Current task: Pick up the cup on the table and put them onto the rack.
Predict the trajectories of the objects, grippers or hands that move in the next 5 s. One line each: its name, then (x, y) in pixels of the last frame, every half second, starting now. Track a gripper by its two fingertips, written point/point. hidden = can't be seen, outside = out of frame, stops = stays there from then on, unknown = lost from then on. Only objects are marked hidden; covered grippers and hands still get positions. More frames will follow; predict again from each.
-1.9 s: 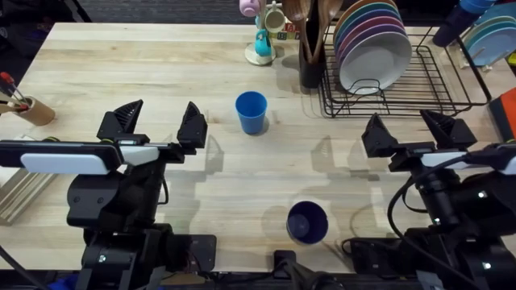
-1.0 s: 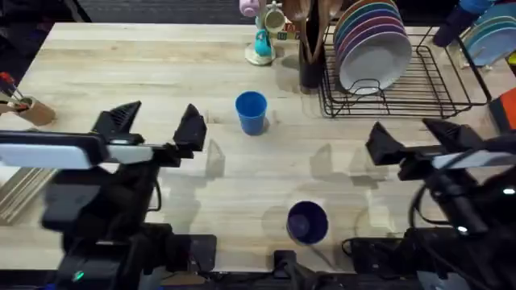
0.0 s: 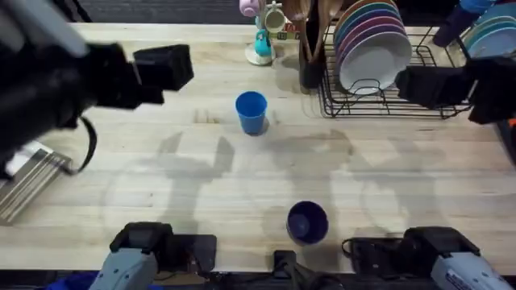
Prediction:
light blue plastic cup: (252, 112) (252, 112) (252, 112) (252, 112) (252, 112) (251, 111) (249, 109) (252, 104) (273, 86) (306, 64) (336, 53)
robot's left gripper: (116, 48)/(175, 51) (147, 59)/(195, 60) (181, 69)/(222, 73) (210, 77)/(249, 85) (212, 86)/(249, 93) (212, 95)/(245, 102) (229, 101)/(230, 101) (240, 97)/(240, 97) (264, 74)/(264, 74) (297, 47)/(297, 47) (328, 34)/(328, 34)

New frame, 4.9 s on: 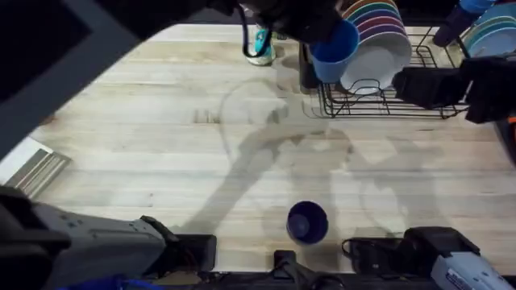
light blue plastic cup: (334, 51) (344, 60) (351, 70) (345, 81) (344, 86) stops
robot's left gripper: (323, 33)/(323, 33) (348, 37)/(348, 37) (344, 55)/(344, 55) (338, 68)/(338, 68) (336, 74)/(336, 74) (338, 73)/(338, 73) (338, 72)/(341, 73) (339, 72)/(342, 73) (340, 62)/(346, 65) (332, 49)/(356, 60) (314, 51)/(342, 69)

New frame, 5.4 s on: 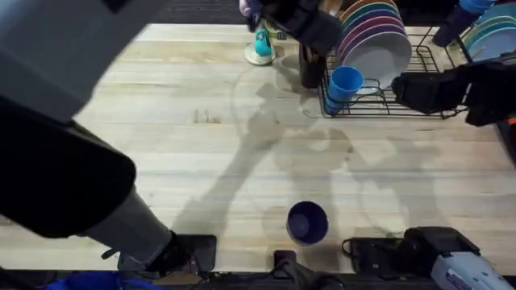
robot's left gripper: (280, 26)/(316, 47) (214, 14)/(258, 32) (137, 53)/(190, 62) (132, 56)/(186, 62) (132, 59)/(186, 66) stops
robot's right gripper: (398, 75)/(448, 67) (398, 75)/(449, 65) (391, 78)/(438, 67) (357, 122)/(392, 98) (344, 168)/(369, 130) (350, 190)/(372, 146) (354, 186)/(378, 141) (343, 203)/(358, 156) (318, 209)/(327, 165) (309, 218)/(315, 173) (303, 218)/(310, 178)

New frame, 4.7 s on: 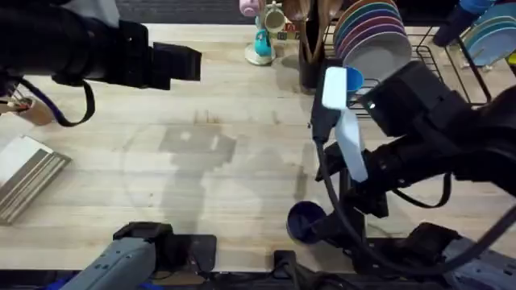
dark navy plastic cup: (307, 222) (307, 222) (308, 220) (317, 194) (339, 113) (352, 70) (365, 46) (363, 56) (355, 70) (348, 79) (346, 81)
robot's right gripper: (308, 221)/(314, 178) (301, 218)/(308, 180) (302, 208)/(305, 191) (307, 180)/(307, 180) (348, 93)/(348, 93) (369, 43)/(369, 43) (376, 31)/(376, 31) (377, 39)/(377, 39) (365, 55)/(365, 55) (358, 65)/(358, 65) (353, 67)/(363, 62)

